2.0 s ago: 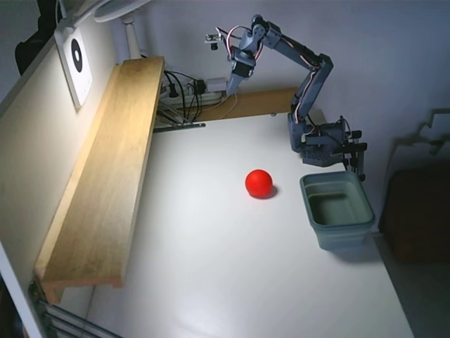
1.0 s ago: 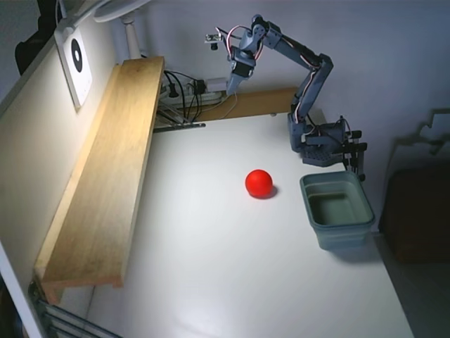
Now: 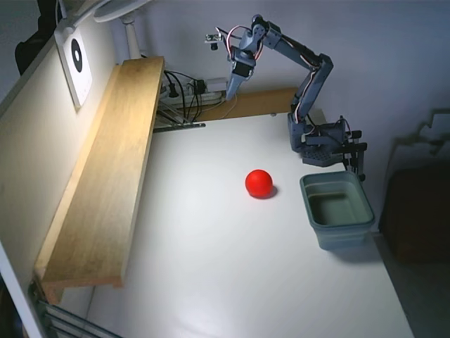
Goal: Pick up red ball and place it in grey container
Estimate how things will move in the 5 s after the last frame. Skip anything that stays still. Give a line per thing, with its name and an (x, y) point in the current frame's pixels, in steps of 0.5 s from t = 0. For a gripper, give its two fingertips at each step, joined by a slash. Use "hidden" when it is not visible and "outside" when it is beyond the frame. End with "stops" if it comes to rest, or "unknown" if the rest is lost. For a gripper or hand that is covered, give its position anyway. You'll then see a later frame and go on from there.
gripper: (227, 96)/(227, 102) (228, 100)/(232, 113) (240, 114)/(258, 126) (249, 123)/(271, 134) (252, 141)/(273, 153) (254, 158)/(275, 171) (251, 165)/(271, 178) (248, 167)/(268, 180) (247, 168)/(267, 181) (249, 180)/(268, 193) (248, 182)/(261, 191)

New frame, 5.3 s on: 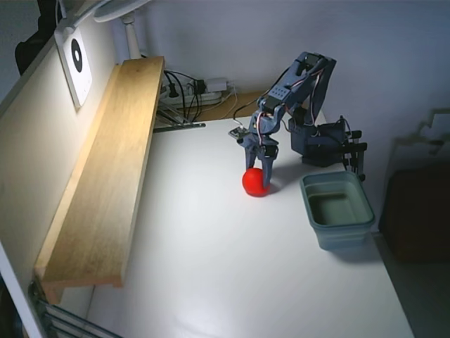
red ball: (256, 182) (254, 164) (253, 146) (267, 139) (305, 145) (318, 153) (330, 165) (336, 187) (332, 192) (328, 196) (324, 199)
gripper: (249, 181)/(262, 190) (246, 157)/(259, 166) (243, 136)/(257, 144) (256, 142)/(274, 148) (295, 150)/(319, 152) (315, 151)/(340, 150) (317, 170)/(343, 169) (318, 173)/(356, 172) (315, 174)/(353, 173) (285, 167)/(315, 170) (248, 148)/(264, 154)

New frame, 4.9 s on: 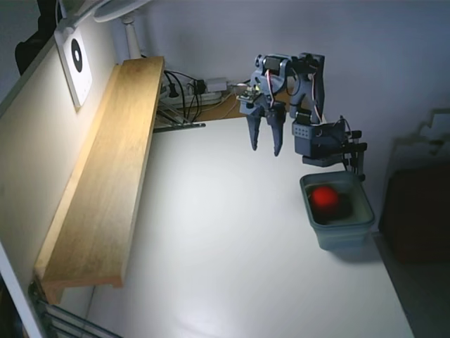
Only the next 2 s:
gripper: (255, 153)/(275, 158) (230, 130)/(237, 134) (224, 109)/(225, 111) (226, 98)/(226, 98) (228, 95)/(228, 95)

